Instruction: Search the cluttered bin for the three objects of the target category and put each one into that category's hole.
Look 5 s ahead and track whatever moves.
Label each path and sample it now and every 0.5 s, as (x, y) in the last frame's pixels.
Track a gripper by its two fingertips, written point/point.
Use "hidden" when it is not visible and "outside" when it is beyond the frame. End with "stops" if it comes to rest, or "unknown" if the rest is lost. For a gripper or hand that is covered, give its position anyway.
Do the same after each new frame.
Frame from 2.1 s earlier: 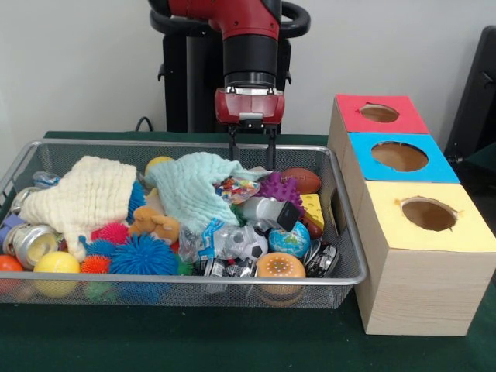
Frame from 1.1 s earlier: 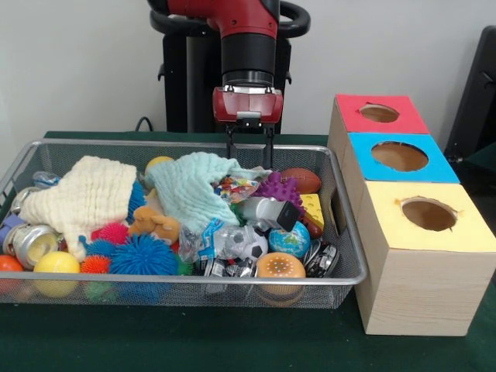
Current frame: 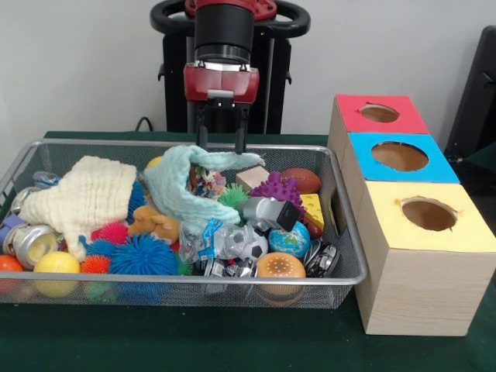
colorful candy bag: (207, 183) (206, 183) (207, 183) (220, 175) (235, 179) stops
gripper: (232, 150)/(203, 148) (226, 146)/(196, 144) (226, 145)/(196, 143) (212, 143)/(182, 141) (207, 136)/(176, 135) (248, 143)/(219, 143) (272, 155)/(245, 156) (265, 159)/(238, 160) (244, 163)/(216, 162) (227, 167)/(198, 165) (241, 167)/(211, 166)

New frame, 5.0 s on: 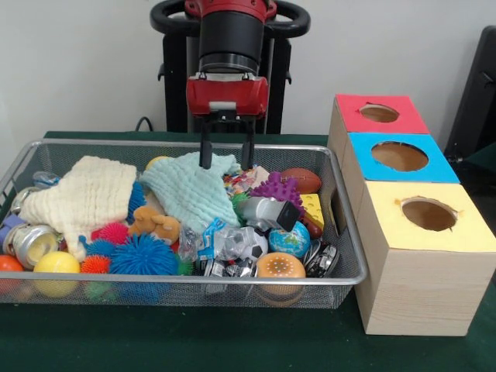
gripper: (234, 166)/(204, 165) (262, 173)/(232, 172) (270, 185)/(242, 184) (266, 189)/(239, 187) (255, 188)/(228, 186) (250, 187)/(223, 184) (244, 185)/(217, 182) (246, 182)/(220, 178) (251, 177)/(224, 173) (248, 174)/(222, 170) (236, 172)/(231, 171)

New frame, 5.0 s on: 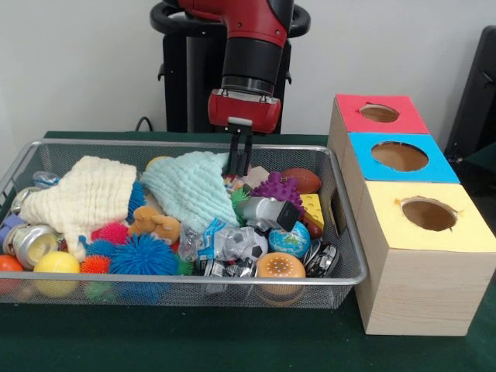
gripper: (239, 173)/(229, 171) (228, 169)/(228, 169) (228, 168)/(228, 168) (237, 150)/(237, 150) (237, 136)/(237, 136) (247, 138)/(226, 133) (252, 139)/(227, 134) (259, 150)/(234, 145) (260, 160)/(236, 156) stops

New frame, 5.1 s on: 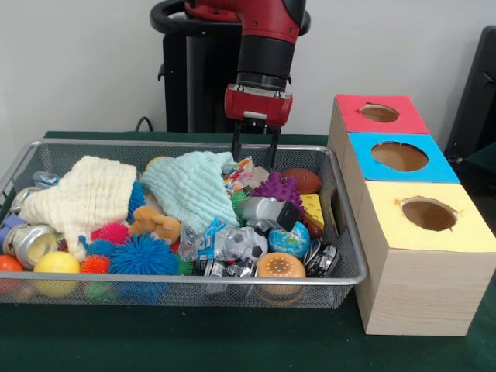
gripper: (260, 164)/(236, 160) (263, 168)/(238, 164) (257, 171)/(232, 167) (246, 169)/(221, 165) (240, 168)/(215, 164) (238, 168)/(221, 166) (232, 167)/(232, 167) (232, 168)/(232, 168) (223, 164)/(223, 164) (217, 157)/(217, 157) (220, 157)/(220, 157)

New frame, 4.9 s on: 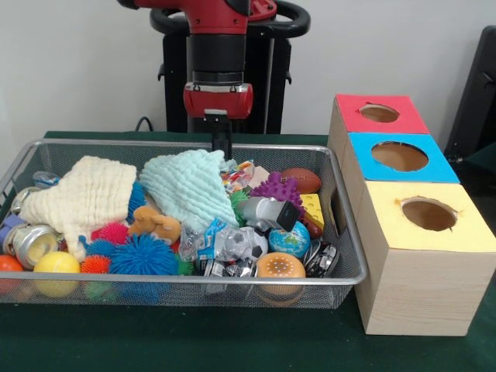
mint green cloth: (190, 187) (190, 186) (191, 184) (190, 183) (186, 182) (178, 182) stops
colorful candy bag: (235, 177) (236, 177) (236, 177) (236, 177) (234, 176) (229, 174) stops
gripper: (220, 157)/(220, 157) (217, 155)/(217, 155) (211, 148)/(211, 148) (208, 145)/(208, 145) (198, 143)/(198, 143) (186, 144)/(186, 144) (172, 147)/(172, 147) (172, 143)/(172, 143) (177, 144)/(177, 144) (185, 141)/(165, 146) (187, 141)/(163, 147)

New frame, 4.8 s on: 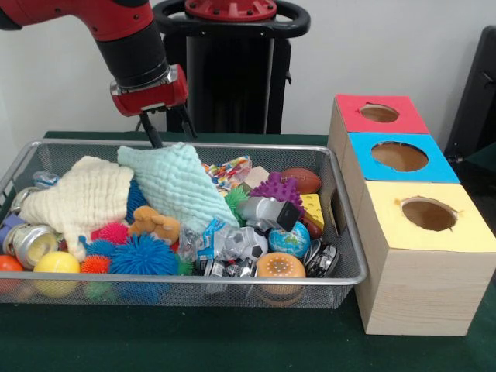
colorful candy bag: (229, 174) (229, 174) (232, 176) (233, 177) (233, 177) (233, 177) (233, 177) (233, 177) (231, 175) (225, 175) (217, 178)
gripper: (187, 141)/(163, 147) (194, 141)/(169, 148) (253, 151)/(228, 159) (316, 160)/(294, 169) (296, 162)/(273, 169) (275, 162)/(251, 168) (271, 162)/(247, 167) (271, 161)/(247, 166) (269, 158)/(243, 163) (262, 157)/(235, 161) (250, 162)/(223, 165)

